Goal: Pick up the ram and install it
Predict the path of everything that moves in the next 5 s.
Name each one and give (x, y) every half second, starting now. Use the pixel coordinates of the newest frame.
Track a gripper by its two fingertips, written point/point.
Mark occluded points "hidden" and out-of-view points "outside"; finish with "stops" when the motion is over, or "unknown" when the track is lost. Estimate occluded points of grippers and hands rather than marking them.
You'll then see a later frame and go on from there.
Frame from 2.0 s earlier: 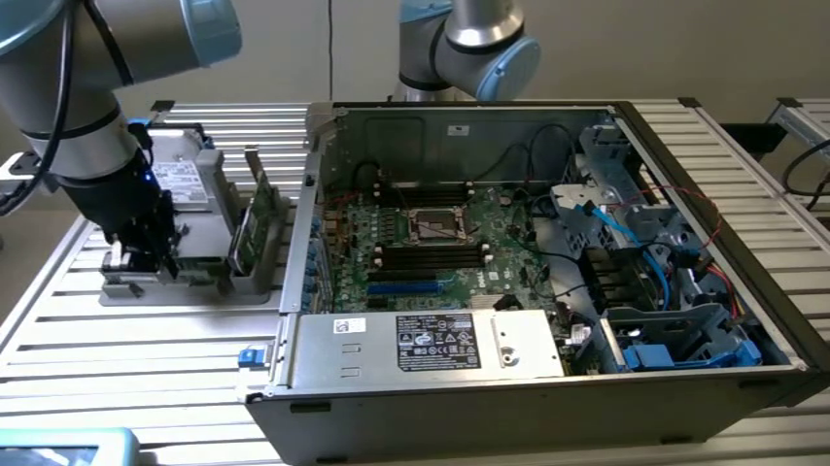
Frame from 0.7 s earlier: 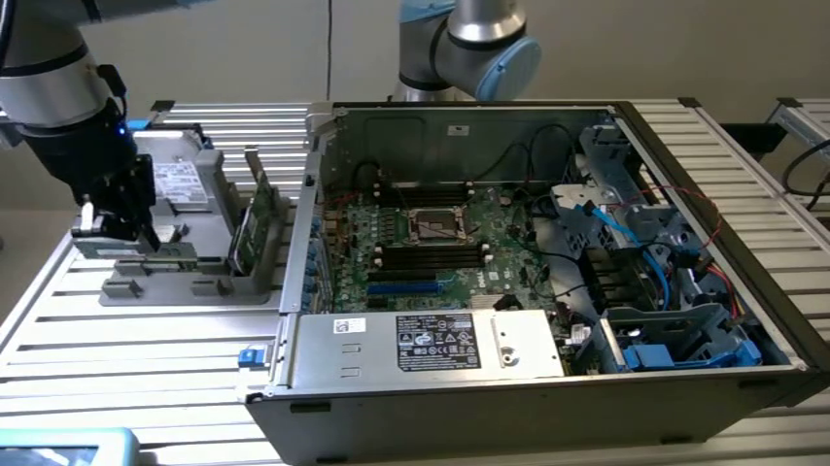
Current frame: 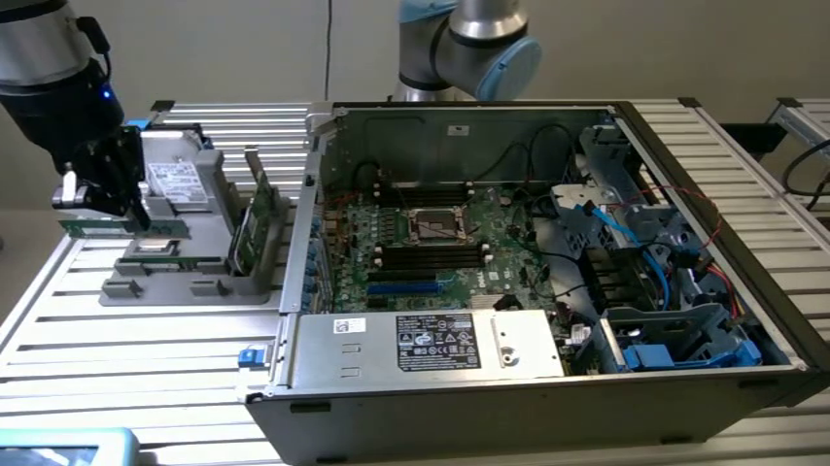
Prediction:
green RAM stick: (126, 228) (127, 216) (130, 205) (134, 193) (138, 180) (147, 170) (164, 165) (182, 159) (199, 154) (222, 153) (240, 151)
gripper: (139, 228)/(138, 230) (141, 215)/(140, 218) (145, 204)/(144, 206) (149, 191)/(148, 193) (153, 179)/(151, 182) (159, 168)/(158, 171) (171, 159)/(170, 162) (187, 153)/(186, 155) (210, 151)/(209, 153) (234, 150)/(233, 152) (256, 149)/(255, 151)

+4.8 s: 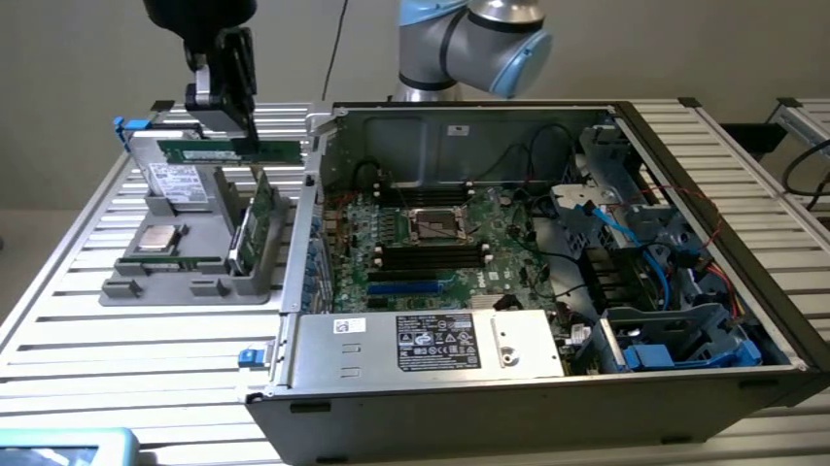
green RAM stick: (231, 151) (254, 151) (277, 150) (303, 149) (328, 148) (349, 148) (375, 148) (393, 146) (409, 143) (423, 140) (432, 137)
gripper: (247, 149)/(247, 151) (270, 148)/(269, 150) (293, 147)/(293, 149) (317, 146)/(317, 148) (340, 145)/(340, 147) (364, 145)/(364, 147) (387, 144)/(387, 146) (406, 142)/(407, 144) (422, 139)/(422, 141) (436, 137)/(437, 139) (446, 133)/(447, 135)

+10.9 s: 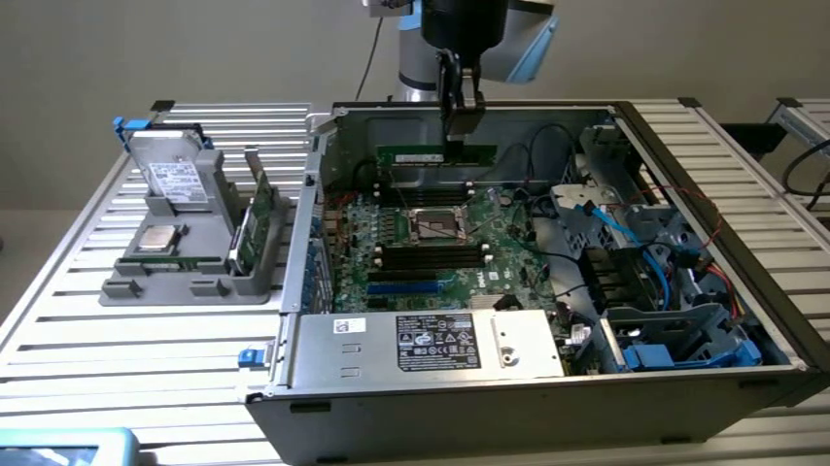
green RAM stick: (437, 155) (436, 162) (436, 168) (435, 175) (434, 181) (434, 187) (433, 192) (433, 197) (433, 201) (433, 205) (433, 210)
gripper: (450, 150)/(451, 152) (450, 156)/(450, 158) (450, 163)/(450, 165) (449, 169)/(450, 171) (448, 176)/(449, 177) (448, 182)/(448, 184) (447, 188)/(448, 189) (447, 193)/(447, 194) (447, 197)/(447, 199) (447, 202)/(448, 203) (447, 207)/(447, 209)

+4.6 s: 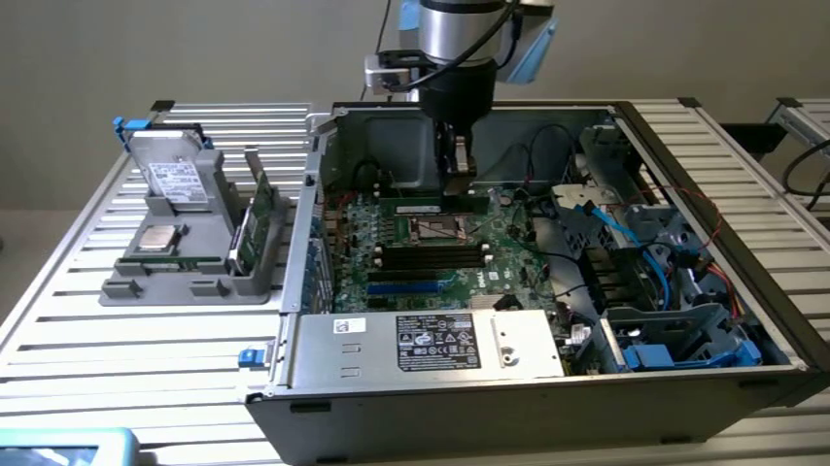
green RAM stick: (433, 206) (433, 211) (434, 215) (434, 220) (434, 225) (434, 228) (434, 230) (434, 233) stops
gripper: (447, 202)/(448, 204) (447, 208)/(447, 210) (447, 214)/(448, 216) (447, 219)/(448, 221) (447, 223)/(448, 225) (447, 225)/(448, 227) (447, 226)/(447, 228) (448, 229)/(448, 231) stops

